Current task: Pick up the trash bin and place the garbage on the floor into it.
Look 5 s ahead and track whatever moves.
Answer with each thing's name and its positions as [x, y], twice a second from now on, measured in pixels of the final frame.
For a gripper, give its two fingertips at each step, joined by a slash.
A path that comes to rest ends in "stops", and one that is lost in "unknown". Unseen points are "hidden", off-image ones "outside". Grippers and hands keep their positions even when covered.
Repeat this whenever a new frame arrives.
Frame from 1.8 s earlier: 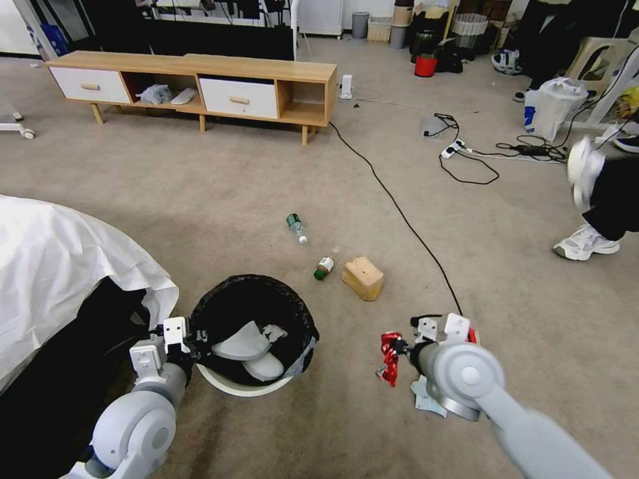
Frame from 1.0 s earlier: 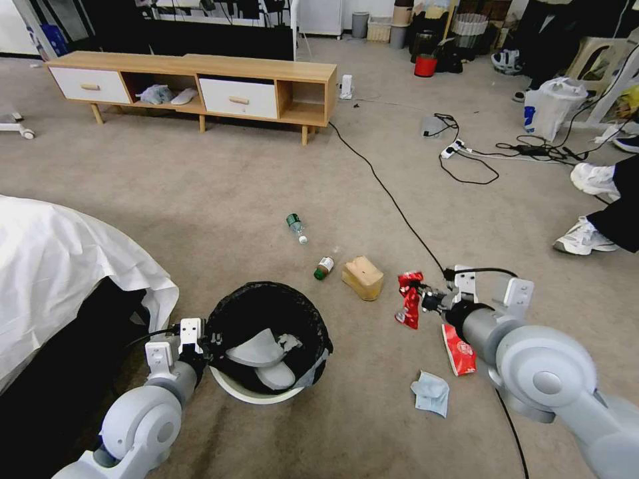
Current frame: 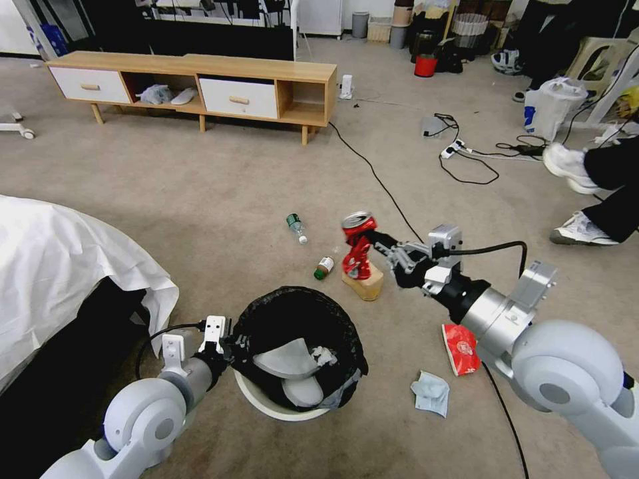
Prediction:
trash bin with black liner: [299, 353] [311, 357] [317, 358] [321, 360] [321, 359] [320, 357] [318, 355] [317, 353] [316, 350] stops
crushed red can: [357, 245] [325, 266] [315, 289] [308, 308] [310, 314] [313, 319] [318, 318] [313, 320] [309, 330] [319, 332] [327, 333]
robot's left gripper: [253, 331]/[253, 331] [267, 336]/[267, 336] [272, 337]/[273, 337] [272, 336]/[273, 336] [273, 336]/[273, 336] [271, 336]/[272, 336] [270, 334]/[271, 334] [270, 333]/[270, 333] [269, 331]/[269, 331] [269, 333]/[269, 333] [267, 337]/[267, 337]
robot's right gripper: [369, 233]/[369, 233] [334, 256]/[334, 256] [325, 282]/[325, 282] [317, 298]/[317, 298] [317, 306]/[317, 306] [321, 311]/[321, 311] [327, 309]/[326, 309] [331, 303]/[319, 317] [330, 301]/[310, 323] [332, 300]/[311, 322] [335, 291]/[313, 314]

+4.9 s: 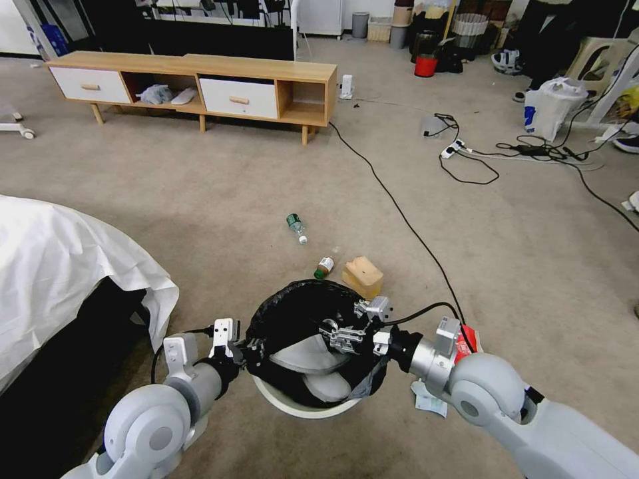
trash bin with black liner: [315, 348] [310, 349] [303, 345] [296, 343] [292, 345] [289, 343] [286, 339] [287, 338] [285, 337] [283, 337] [280, 336]
crushed red can: [327, 333] [323, 334] [315, 330] [308, 327] [304, 328] [300, 326] [298, 323] [298, 321] [296, 320] [294, 318] [292, 317]
robot's left gripper: [268, 335]/[268, 335] [260, 336]/[260, 336] [246, 331]/[247, 330] [244, 332]/[245, 332] [239, 337]/[240, 337] [234, 334]/[235, 334] [235, 333]/[235, 333] [236, 331]/[237, 331] [234, 330]/[234, 330] [231, 331]/[231, 331] [227, 331]/[227, 331]
robot's right gripper: [333, 296]/[312, 318] [384, 253]/[351, 274] [471, 302]/[424, 306] [490, 344]/[441, 342] [458, 391]/[415, 380] [443, 390]/[406, 390] [448, 382]/[413, 391] [475, 381]/[443, 398] [463, 368]/[439, 393] [434, 356]/[414, 384] [440, 369]/[421, 398]

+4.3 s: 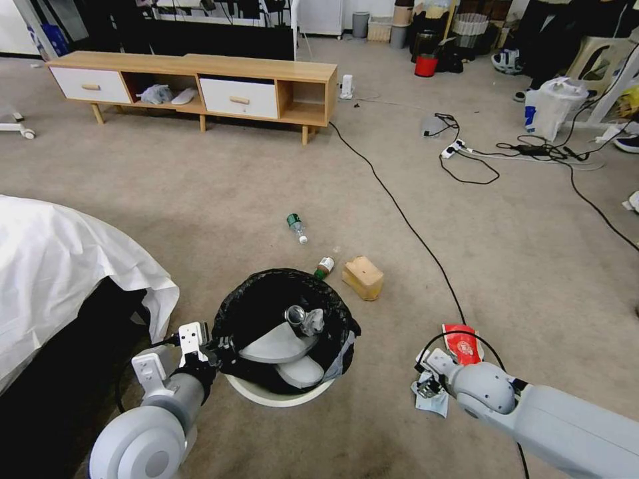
light blue face mask: [430, 394] [430, 394] [430, 394] [430, 394] hidden hidden [440, 402] [446, 402] stops
robot's right gripper: [440, 356]/[419, 383] [436, 364]/[417, 394] [440, 371]/[421, 400] [428, 374]/[410, 402] [424, 376]/[405, 403] [454, 400]/[433, 427] [468, 405]/[447, 432] [477, 405]/[456, 433] [497, 405]/[475, 433] [491, 394]/[470, 419] [487, 387]/[466, 414]

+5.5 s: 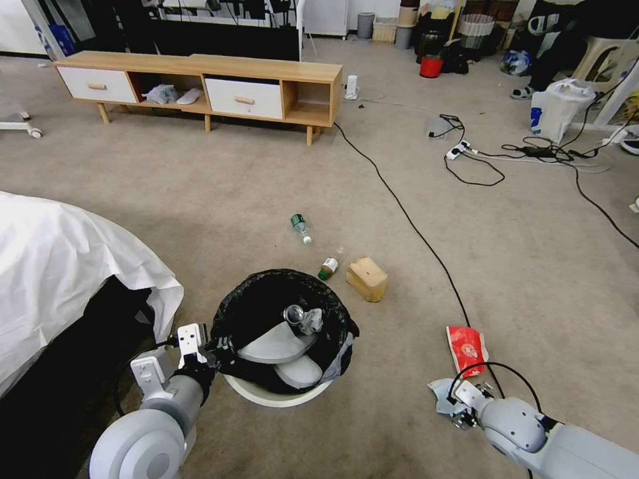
trash bin with black liner: [284, 337] [282, 336] [281, 336] [281, 336] [281, 336] [282, 337] [283, 340] [286, 344] [290, 352] [290, 363] [304, 362]
crushed red can: [295, 318] [293, 317] [292, 317] [292, 317] [292, 317] [292, 317] [294, 321] [298, 326] [303, 336] [301, 349] [315, 346]
light blue face mask: [448, 399] [448, 398] [447, 397] [451, 393] [451, 391] [453, 392] [459, 358] [453, 298] [435, 244] [413, 219] [382, 219]
robot's left gripper: [232, 330]/[232, 330] [231, 331]/[231, 331] [230, 331]/[230, 331] [230, 330]/[230, 330] [230, 331]/[230, 331] [230, 331]/[231, 330] [232, 331]/[233, 331] [235, 333]/[236, 333] [245, 342]/[246, 342] [240, 346]/[241, 346] [255, 343]/[255, 343]
robot's right gripper: [476, 388]/[455, 415] [464, 386]/[443, 412] [466, 388]/[445, 413] [472, 390]/[454, 411] [466, 395]/[460, 403] [463, 398]/[463, 398] [475, 377]/[475, 377] [468, 305]/[467, 305] [446, 248]/[446, 248] [424, 228]/[424, 228] [390, 230]/[389, 230]

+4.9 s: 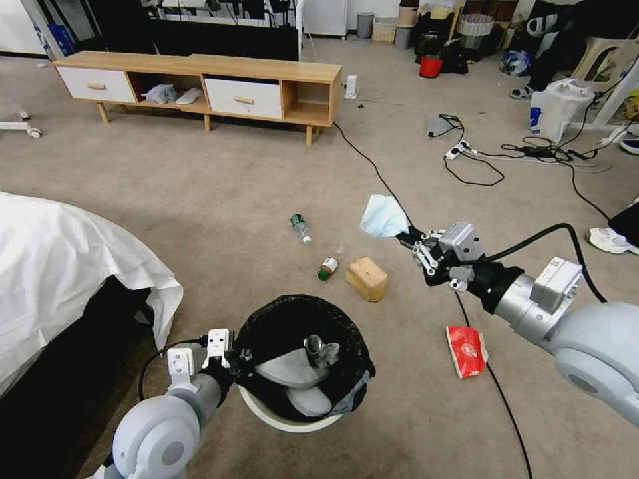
trash bin with black liner: [303, 362] [314, 357] [326, 352] [333, 353] [339, 355] [343, 355] [344, 351] [343, 349] [341, 347] [339, 346] [331, 347]
crushed red can: [313, 347] [326, 341] [338, 335] [344, 333] [349, 333] [353, 332] [354, 329] hidden [352, 325] hidden hidden
light blue face mask: [384, 217] [363, 237] [342, 258] [336, 269] [334, 278] [333, 288] [331, 300] [332, 306] [336, 332] [349, 331] [347, 334]
robot's left gripper: [253, 344]/[254, 344] [264, 335]/[264, 335] [272, 332]/[272, 332] [284, 324]/[284, 324] [288, 329]/[288, 329] [288, 327]/[289, 327] [289, 325]/[289, 325] [288, 325]/[289, 325] [287, 324]/[287, 324] [285, 322]/[286, 322] [282, 328]/[283, 328]
robot's right gripper: [392, 229]/[392, 230] [366, 248]/[366, 248] [349, 270]/[349, 271] [342, 285]/[342, 285] [343, 292]/[343, 292] [343, 299]/[343, 299] [339, 313]/[339, 313] [343, 315]/[338, 321] [353, 309]/[335, 326] [354, 310]/[335, 327] [353, 300]/[334, 320]

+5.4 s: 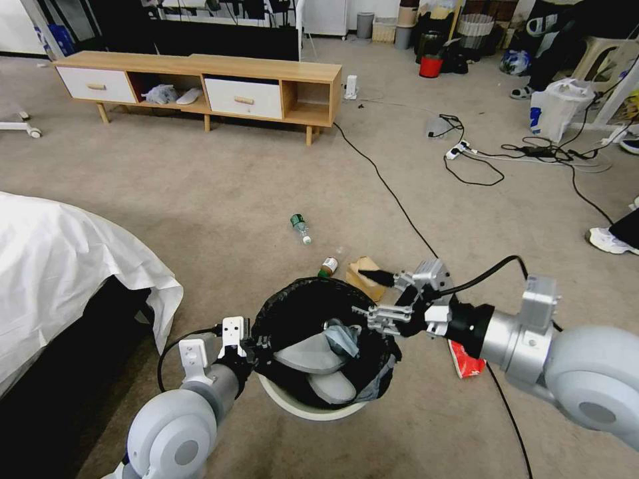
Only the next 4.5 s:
trash bin with black liner: [324, 348] [308, 341] [292, 333] [288, 326] stops
crushed red can: [334, 328] [316, 320] [298, 311] [295, 304] stops
light blue face mask: [342, 339] [324, 330] [306, 321] [303, 314] stops
robot's left gripper: [270, 332]/[270, 331] [253, 326]/[253, 326] [238, 315]/[238, 315] [234, 306]/[234, 306] [236, 304]/[237, 304] [238, 305]/[238, 305] stops
robot's right gripper: [366, 272]/[343, 297] [409, 247]/[383, 267] [465, 281]/[436, 294] [482, 317]/[446, 322] [508, 353]/[466, 350] [498, 360]/[458, 353] [489, 364]/[451, 356] [489, 366]/[453, 359] [492, 354]/[456, 347] [491, 348]/[455, 342]

